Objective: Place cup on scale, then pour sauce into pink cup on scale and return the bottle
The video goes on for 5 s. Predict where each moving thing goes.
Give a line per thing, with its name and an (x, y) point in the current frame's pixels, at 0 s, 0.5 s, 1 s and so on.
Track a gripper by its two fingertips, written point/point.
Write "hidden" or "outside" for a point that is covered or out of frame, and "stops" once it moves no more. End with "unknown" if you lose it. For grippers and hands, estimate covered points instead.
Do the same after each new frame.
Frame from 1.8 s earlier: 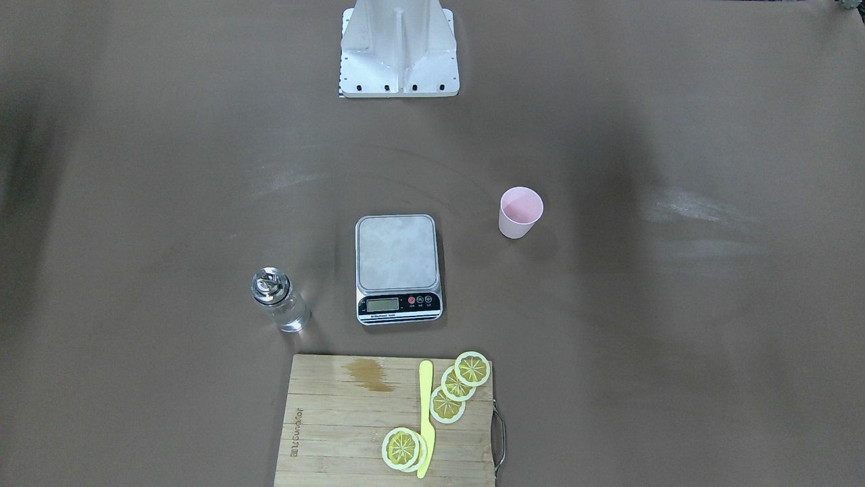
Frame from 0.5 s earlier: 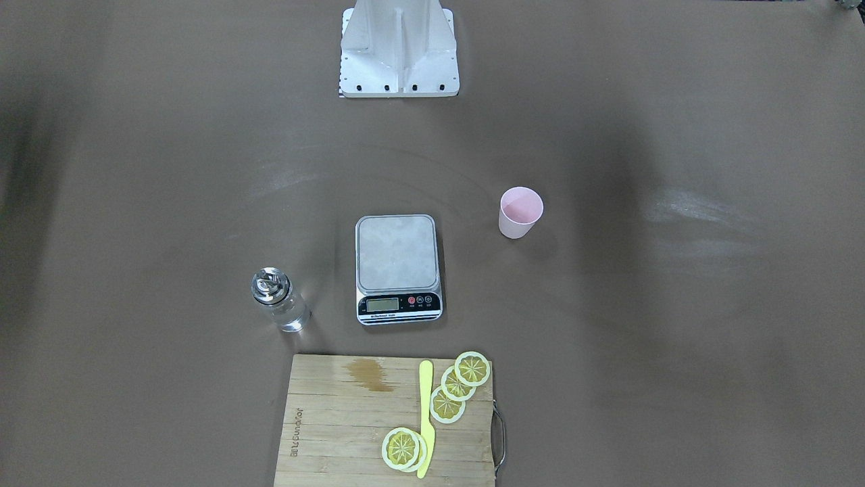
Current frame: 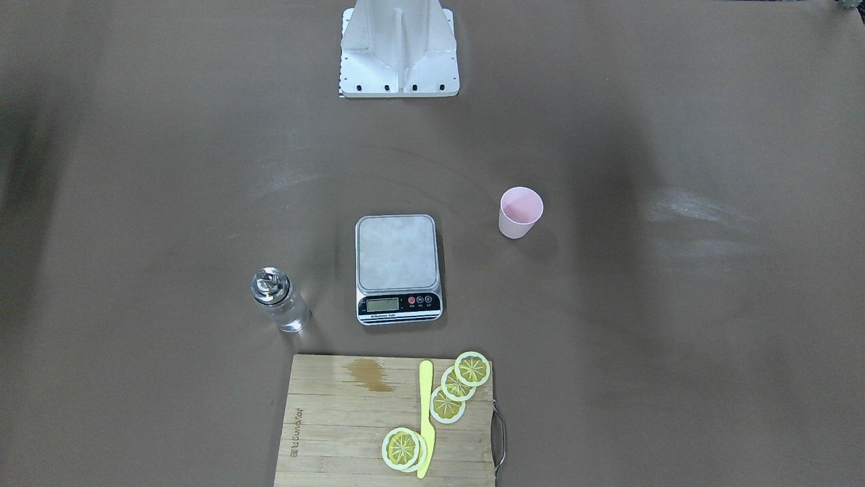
pink plastic cup: (520, 212) (520, 212) (520, 212) (520, 212) (520, 212) (520, 212) (520, 212) (520, 212) (507, 215) (487, 220) (453, 230)
robot's left gripper: outside outside outside (807, 199)/(757, 202) (629, 197)/(582, 204) (570, 192)/(527, 198) (561, 197)/(522, 204) (549, 199)/(520, 204) (535, 205)/(533, 205) (521, 209)/(520, 210) (473, 222)/(471, 222)

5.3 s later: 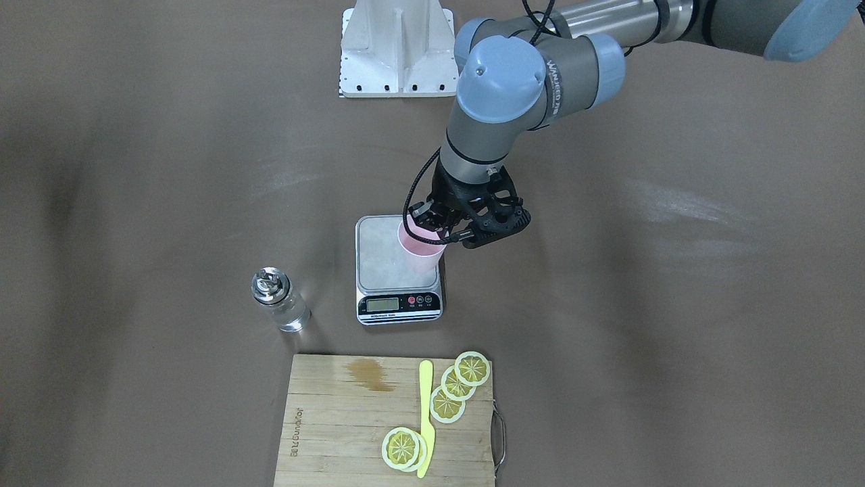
pink plastic cup: (422, 242) (399, 238) stops
robot's left gripper: (444, 233)/(443, 233) (419, 228)/(417, 229) (419, 227)/(411, 230) (468, 223)/(419, 240) (527, 218)/(476, 235) (553, 225)/(503, 243) (595, 226)/(544, 241) (641, 227)/(587, 239) stops
robot's right gripper: outside (32, 207)/outside (47, 199)/outside (87, 196)/(22, 222) (162, 180)/(98, 209) (230, 181)/(171, 201) (254, 190)/(200, 209) (280, 220)/(228, 237) (290, 248)/(237, 262) (293, 262)/(240, 275) (296, 268)/(245, 282)

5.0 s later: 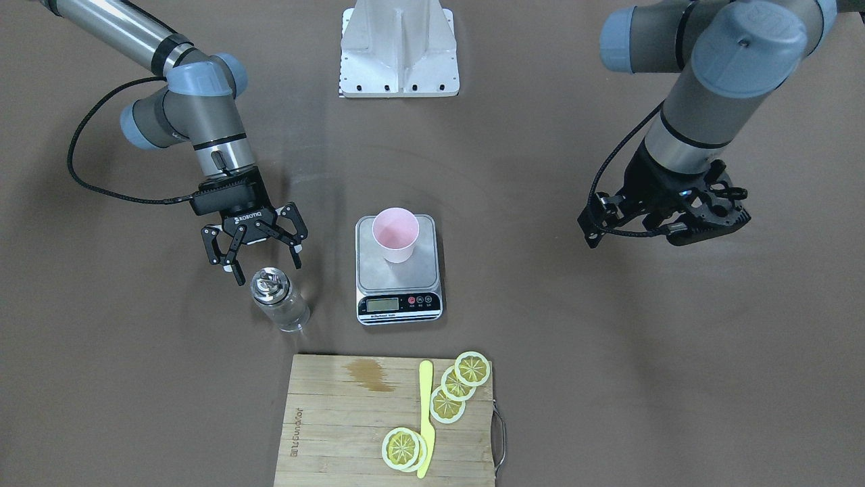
glass bottle with metal spout: (281, 300) (281, 300) (281, 300) (283, 300) (285, 299) (286, 295) (286, 269) (286, 243) (286, 227) (287, 231) (291, 237)
robot's left gripper: (645, 230)/(592, 243) (645, 232)/(592, 245) (646, 233)/(593, 246) (646, 234)/(593, 248) (647, 236)/(594, 250) (647, 236)/(594, 250) (648, 237)/(595, 251) (685, 248)/(630, 262) (716, 257)/(661, 270) (728, 264)/(672, 277) (732, 272)/(676, 284)
robot's right gripper: (296, 268)/(244, 283) (299, 278)/(246, 291) (302, 284)/(249, 298) (304, 293)/(252, 306) (305, 298)/(259, 310) (306, 299)/(268, 310) (299, 292)/(258, 303) (307, 242)/(270, 243) (296, 233)/(268, 230) (299, 240)/(278, 236) (303, 252)/(286, 247)

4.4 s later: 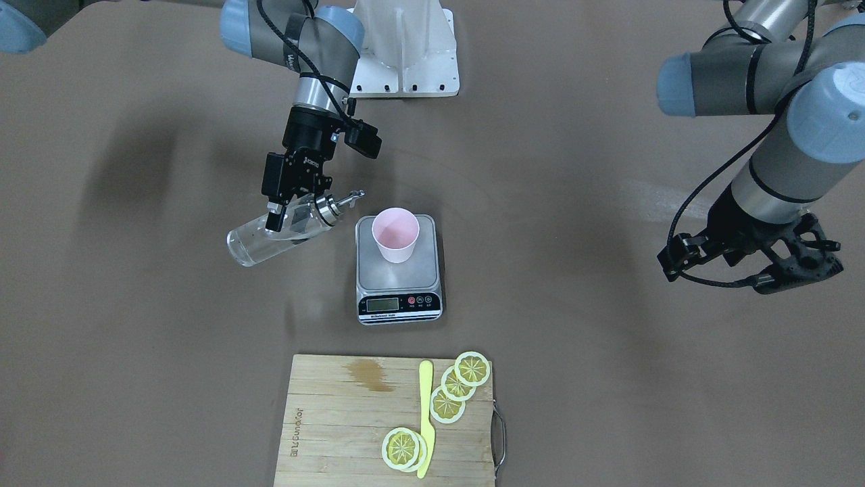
glass bottle with metal spout: (286, 230) (290, 235) (294, 241) (297, 246) (299, 247) (302, 247) (306, 245) (301, 244) (285, 242) (269, 239) (247, 254)
robot's left gripper: (725, 262)/(669, 275) (731, 269)/(675, 282) (734, 276)/(678, 289) (738, 282)/(683, 295) (742, 285)/(687, 298) stops
robot's right gripper: (295, 236)/(272, 232) (303, 250)/(286, 245) (303, 253)/(289, 246) (302, 254)/(291, 245) (301, 256)/(293, 245) (300, 257)/(292, 244) (303, 256)/(296, 242) (321, 255)/(304, 243) (315, 252)/(284, 247) (286, 249)/(243, 249) (256, 257)/(213, 259)

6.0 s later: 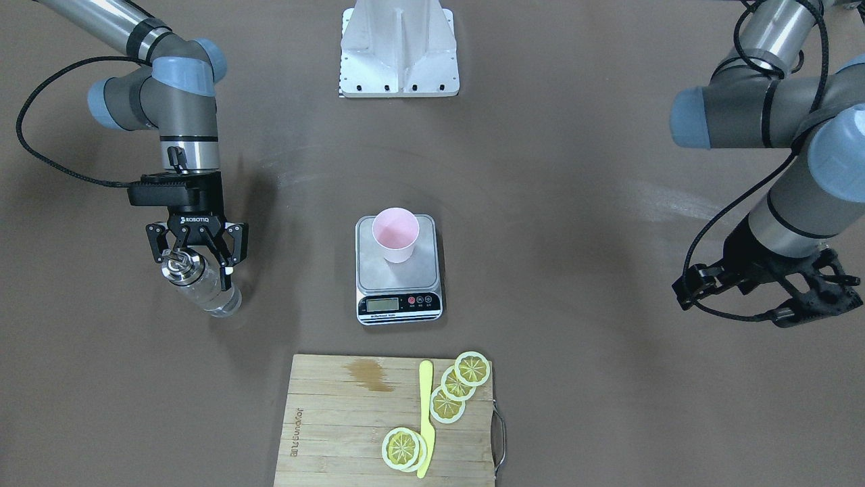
robot's left gripper: (739, 290)/(684, 304) (739, 291)/(684, 304) (739, 291)/(684, 304) (739, 291)/(684, 304) (739, 291)/(684, 304) (740, 290)/(685, 304) (741, 291)/(685, 303) (791, 288)/(729, 293) outside outside outside
robot's right gripper: (223, 289)/(185, 289) (229, 288)/(191, 288) (233, 286)/(195, 286) (244, 279)/(190, 279) (244, 268)/(190, 269) (229, 217)/(175, 221) (177, 199)/(111, 203) (22, 245)/outside outside outside outside

